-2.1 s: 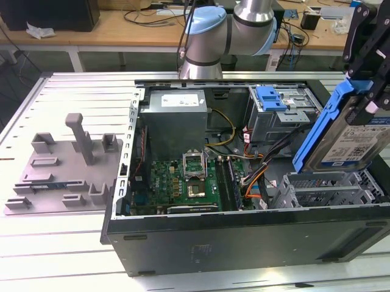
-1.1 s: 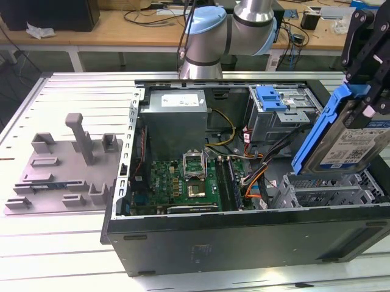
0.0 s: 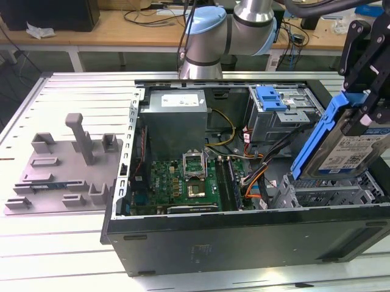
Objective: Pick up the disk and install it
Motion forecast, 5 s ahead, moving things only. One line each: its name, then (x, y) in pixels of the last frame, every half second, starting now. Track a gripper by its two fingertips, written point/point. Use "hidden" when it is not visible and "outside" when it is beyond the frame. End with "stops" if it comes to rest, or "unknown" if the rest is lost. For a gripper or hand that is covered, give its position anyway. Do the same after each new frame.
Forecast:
hard disk in blue caddy: (344, 141) (344, 142) (343, 143) (343, 143) (342, 144) (341, 145) (341, 146) (340, 148) (339, 149) (338, 152) (337, 153)
gripper: (340, 115)/(350, 130) (340, 116)/(350, 132) (339, 117)/(349, 133) (339, 118)/(349, 133) (338, 119)/(348, 134) (338, 120)/(347, 135) (337, 121)/(346, 137) (336, 123)/(345, 138) (334, 125)/(343, 141) (333, 128)/(342, 143) (331, 130)/(340, 146)

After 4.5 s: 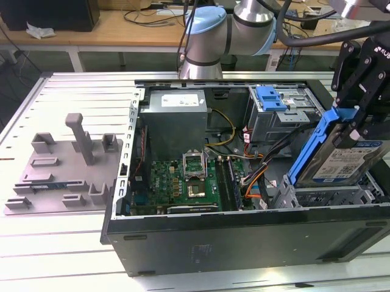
hard disk in blue caddy: (338, 152) (337, 153) (338, 152) (341, 148) (343, 144) (346, 140) (347, 140) (348, 142) (348, 142) (347, 140) (345, 138)
gripper: (333, 128)/(342, 143) (331, 130)/(340, 146) (331, 131)/(340, 146) (335, 124)/(344, 139) (341, 115)/(350, 131) (342, 113)/(352, 129) (342, 113)/(352, 129) (343, 115)/(353, 131) (344, 116)/(354, 131) (343, 115)/(353, 130) (339, 111)/(349, 125)

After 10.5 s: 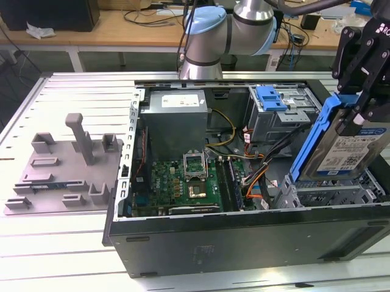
gripper: (335, 117)/(345, 131) (334, 118)/(344, 133) (334, 120)/(344, 134) (335, 121)/(344, 135) (335, 122)/(345, 136) (335, 122)/(345, 136) (339, 116)/(349, 130) (342, 111)/(352, 126) stops

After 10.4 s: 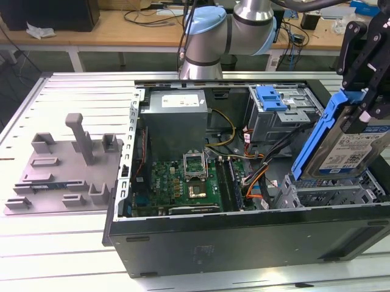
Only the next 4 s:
hard disk in blue caddy: (344, 140) (344, 140) (345, 141) (345, 142) (345, 143) (344, 143) (343, 145) (340, 149) (338, 153)
gripper: (340, 114)/(350, 128) (339, 114)/(350, 128) (340, 114)/(351, 129) (340, 116)/(351, 130) (340, 117)/(350, 131) (339, 118)/(349, 133) (338, 120)/(348, 134) (336, 123)/(346, 138) (331, 132)/(340, 146)

